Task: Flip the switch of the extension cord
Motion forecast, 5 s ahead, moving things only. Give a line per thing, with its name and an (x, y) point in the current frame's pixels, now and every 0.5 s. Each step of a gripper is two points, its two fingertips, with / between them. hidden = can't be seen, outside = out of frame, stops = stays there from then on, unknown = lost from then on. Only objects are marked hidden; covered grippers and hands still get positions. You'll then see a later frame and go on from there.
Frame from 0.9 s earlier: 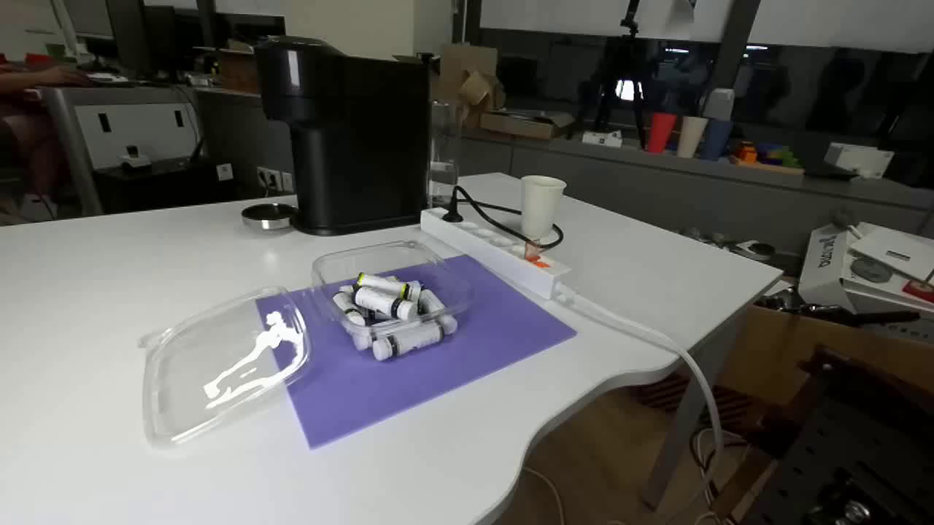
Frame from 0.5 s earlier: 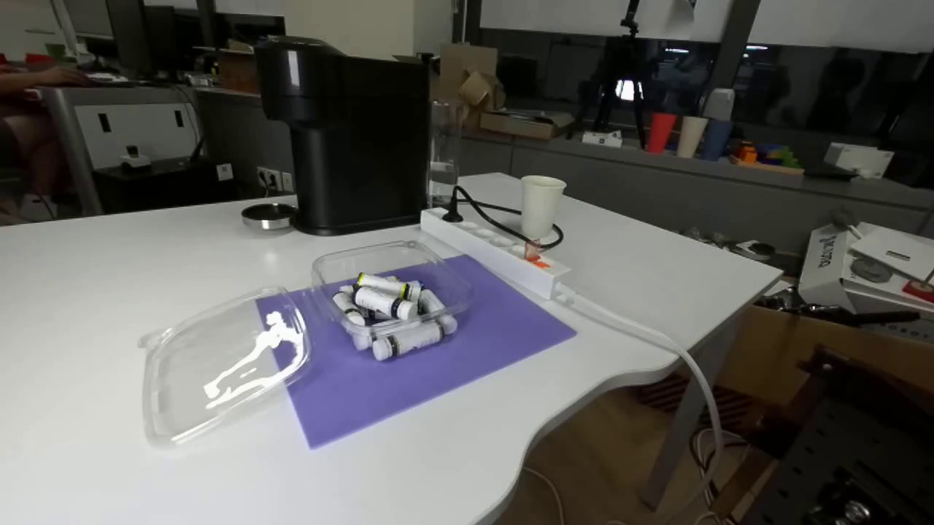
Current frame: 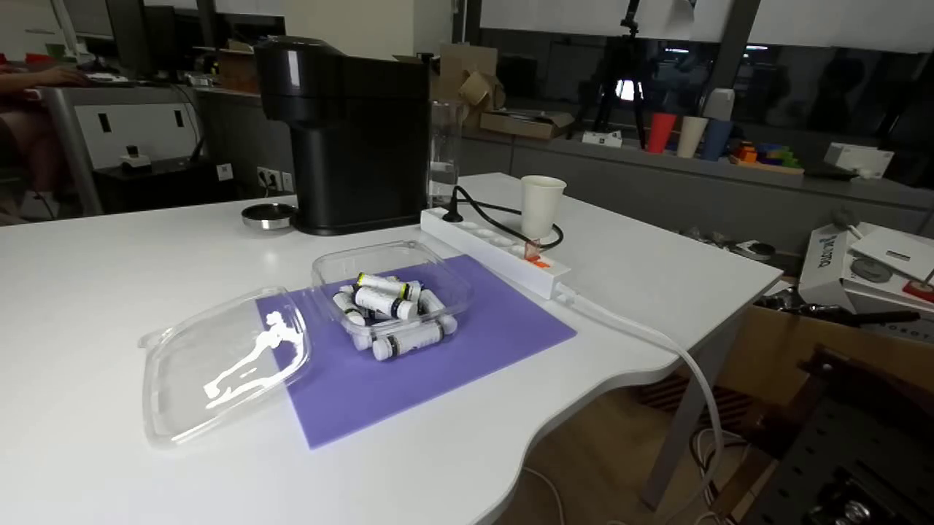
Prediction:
gripper: outside outside (594, 54)/(540, 71) (566, 131)/(521, 141) (559, 174)/(540, 181) (551, 195)/(550, 195) (548, 199)/(547, 199) (539, 211)/(539, 212) (547, 237)/(547, 237) (548, 249)/(548, 249) (541, 252)/(540, 252)

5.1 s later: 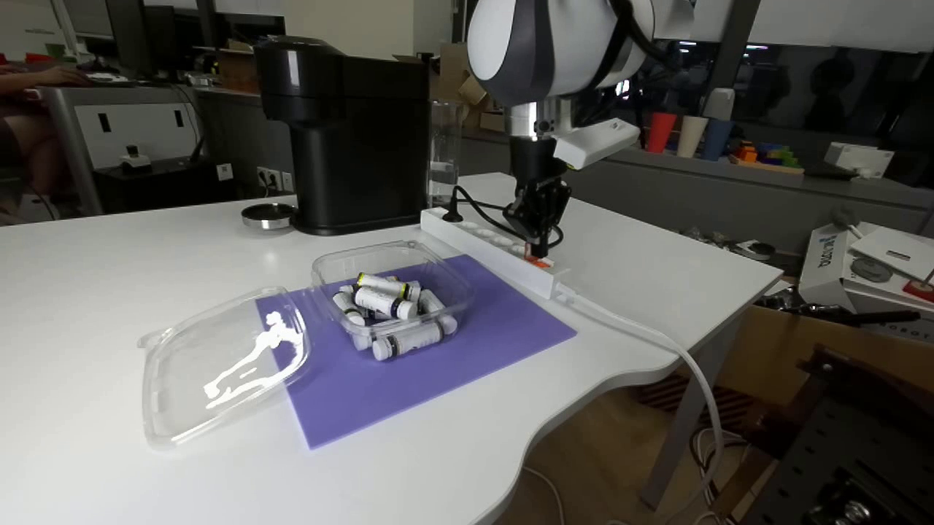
gripper: (539, 254)/(539, 254) (537, 258)/(536, 258) (537, 258)/(536, 258) (537, 258)/(536, 258) (537, 259)/(537, 259) (540, 259)/(539, 260) (548, 265)/(547, 266) (556, 269)/(556, 270) (555, 260)/(555, 260) (557, 213)/(552, 218) (580, 185)/(557, 204)

